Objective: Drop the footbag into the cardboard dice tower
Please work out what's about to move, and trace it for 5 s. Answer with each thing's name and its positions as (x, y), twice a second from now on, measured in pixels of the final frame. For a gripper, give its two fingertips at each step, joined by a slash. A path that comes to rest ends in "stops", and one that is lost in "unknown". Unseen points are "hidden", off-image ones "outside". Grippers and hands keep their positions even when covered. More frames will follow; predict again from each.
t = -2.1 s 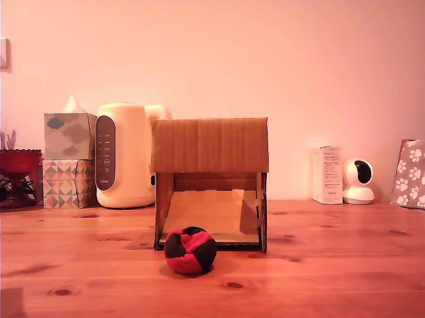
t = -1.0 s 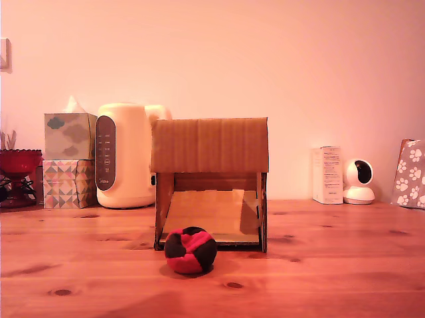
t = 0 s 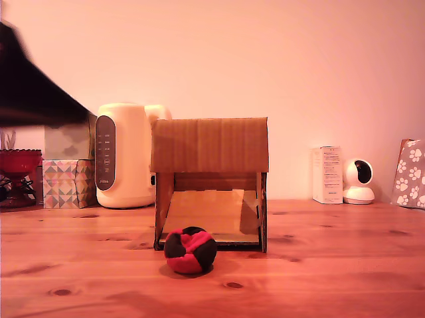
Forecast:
red and black footbag: (191, 250) (191, 250) (191, 250) (191, 250) (191, 250) (193, 252) (183, 189) (175, 64) (182, 57) (203, 72) (204, 127)
gripper: (94, 115)/(94, 115) (138, 181)/(138, 181) (137, 202)/(171, 190) (174, 217)/(213, 210) (193, 247)/(227, 243) (203, 251)/(213, 250) (196, 189)/(201, 186) (185, 61)/(191, 57) (187, 54)/(192, 52) (211, 77)/(216, 75) (208, 104)/(214, 102)

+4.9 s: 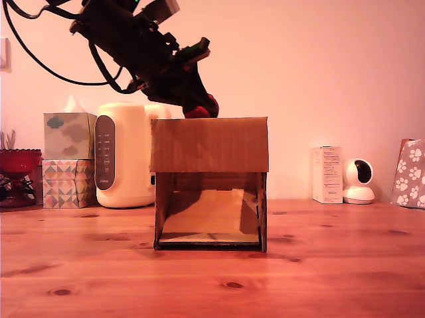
red and black footbag: (201, 109) (216, 201) (214, 241) stops
gripper: (208, 107)/(213, 105) (196, 103)/(226, 91) (203, 76)/(206, 73) (190, 68)/(190, 68) (167, 91)/(167, 91) (164, 146)/(164, 146) (177, 155)/(177, 155) (180, 207)/(218, 192) (172, 204)/(221, 190) (184, 216)/(234, 204) (193, 233)/(244, 225)

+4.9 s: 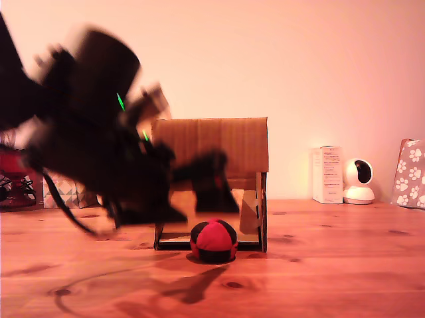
red and black footbag: (214, 241) (214, 241) (213, 228) (208, 209) (200, 173) (197, 125) (193, 78) (197, 67) (206, 115) (194, 210) (190, 248)
gripper: (190, 223)/(240, 212) (204, 241)/(250, 235) (222, 240)/(232, 239) (214, 199)/(223, 196) (196, 174)/(205, 170) (179, 72)/(187, 66) (170, 32)/(177, 27) (210, 77)/(216, 74) (212, 93)/(219, 90) (201, 103)/(230, 91) (201, 77)/(203, 75)

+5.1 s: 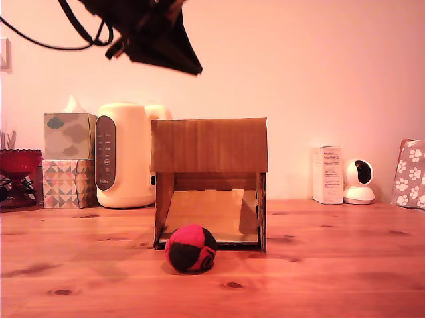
red and black footbag: (191, 248) (191, 248) (191, 248) (191, 248) (191, 248) (191, 248) (191, 248) (191, 248) (189, 214) (175, 113) (167, 42)
gripper: (202, 70)/(203, 69) (196, 93)/(196, 93) (168, 127)/(168, 126) (143, 178)/(143, 178) (150, 184)/(161, 179) (150, 202)/(192, 188) (173, 230)/(216, 222) (188, 249)/(207, 246) (194, 225)/(204, 222) (180, 120)/(188, 114) (168, 44)/(177, 39)

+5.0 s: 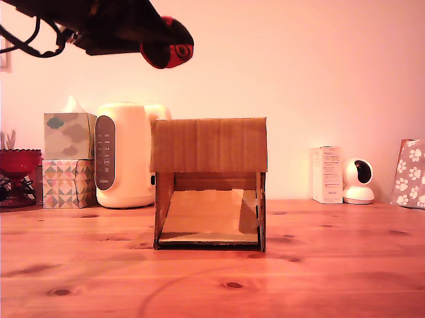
red and black footbag: (167, 42) (192, 53) (195, 124) (193, 211) (193, 246) stops
gripper: (168, 44)/(177, 39) (192, 55)/(200, 51) (197, 102)/(204, 100) (191, 97)/(220, 86) (194, 91)/(200, 88) (191, 75)/(191, 75) (165, 91)/(166, 90) (138, 147)/(138, 147) (134, 169)/(134, 169) (176, 188)/(176, 187) (165, 202)/(205, 192)

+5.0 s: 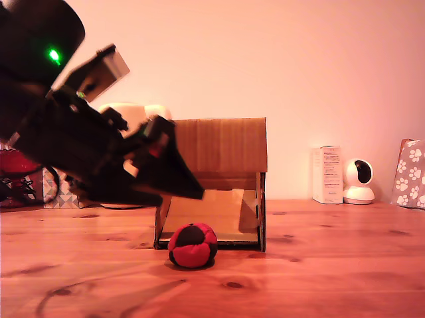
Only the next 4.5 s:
red and black footbag: (193, 246) (193, 246) (193, 246) (193, 246) (184, 233) (162, 170) (162, 98) (180, 92) (194, 91) (200, 96)
gripper: (165, 202)/(205, 192) (166, 234)/(211, 228) (172, 232)/(218, 223) (177, 251)/(220, 245) (191, 242)/(199, 241) (166, 178)/(173, 175) (168, 85)/(174, 81) (177, 58)/(183, 55) (202, 100)/(208, 98) (195, 101)/(219, 92)

